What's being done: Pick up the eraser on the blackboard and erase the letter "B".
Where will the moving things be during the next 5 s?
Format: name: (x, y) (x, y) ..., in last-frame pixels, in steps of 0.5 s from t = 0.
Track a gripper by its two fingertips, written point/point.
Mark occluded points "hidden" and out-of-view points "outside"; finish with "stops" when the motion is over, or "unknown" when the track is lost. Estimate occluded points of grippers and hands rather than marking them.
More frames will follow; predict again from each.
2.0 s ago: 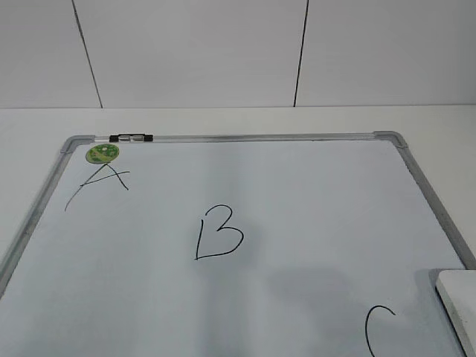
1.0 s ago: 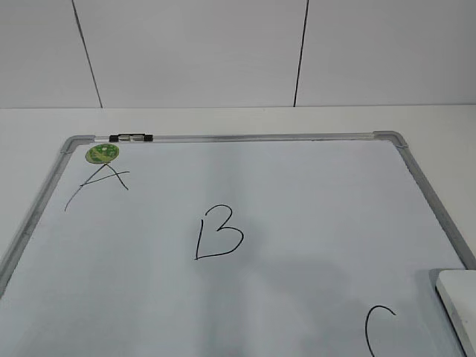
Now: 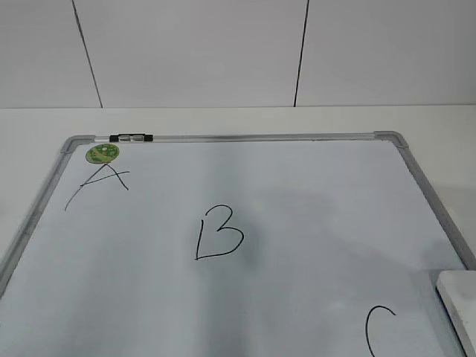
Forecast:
white eraser: (475, 320) (475, 320) (475, 320) (475, 320) (475, 320) (475, 320) (475, 320) (475, 320) (475, 320) (475, 320) (470, 301)
robot's left gripper: outside outside outside/(4, 194) (38, 184)/(53, 184) (60, 198)/(74, 198) (64, 202)/(76, 202) (70, 203)/(71, 203) stops
robot's right gripper: outside outside outside outside outside outside outside outside (474, 324)/outside (456, 330)/outside (457, 332)/outside

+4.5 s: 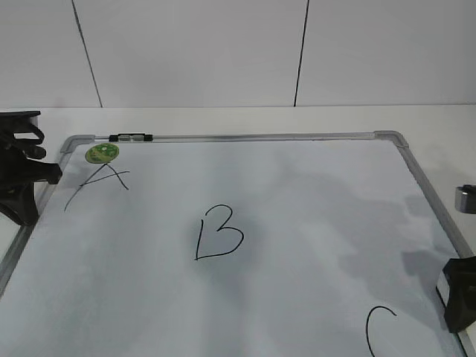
white eraser: (475, 320) (470, 300) (465, 281) (424, 257) (359, 230) (294, 202) (219, 219) (177, 249) (222, 213) (277, 185) (228, 213)
robot's right gripper: (455, 331)/outside (457, 332)/outside (456, 300)/outside (393, 231)/(438, 234) (277, 194)/(312, 187) (251, 186)/(282, 179) (189, 219)/(222, 206) (132, 265)/(170, 243) (208, 206)/(240, 196) (273, 175)/(304, 171) (206, 208)/(238, 195)

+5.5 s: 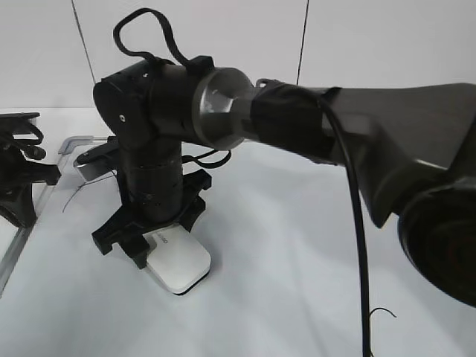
white eraser: (171, 254) (231, 208) (271, 180) (380, 165) (437, 184) (435, 196) (434, 205) (433, 205) (432, 205) (433, 206) (428, 212)
robot's right gripper: (141, 258)/(176, 233) (213, 204)/(244, 191) (244, 177)/(276, 165) (349, 160)/(388, 154) (416, 187)/(456, 187) (404, 191)/(444, 191) (405, 200)/(443, 199) (405, 198)/(443, 197) (402, 198)/(440, 197) (404, 199)/(442, 198) (402, 201)/(449, 200)

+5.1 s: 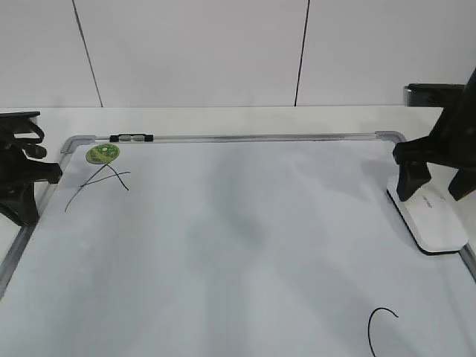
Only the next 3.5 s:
robot's left gripper: (72, 204)/(74, 204) (67, 203)/(78, 203) (64, 177)/(80, 176) (21, 139)/(40, 138) outside outside stops
robot's right gripper: (403, 196)/(451, 195) (411, 146)/(454, 146) (424, 109)/(469, 112) outside outside outside stops

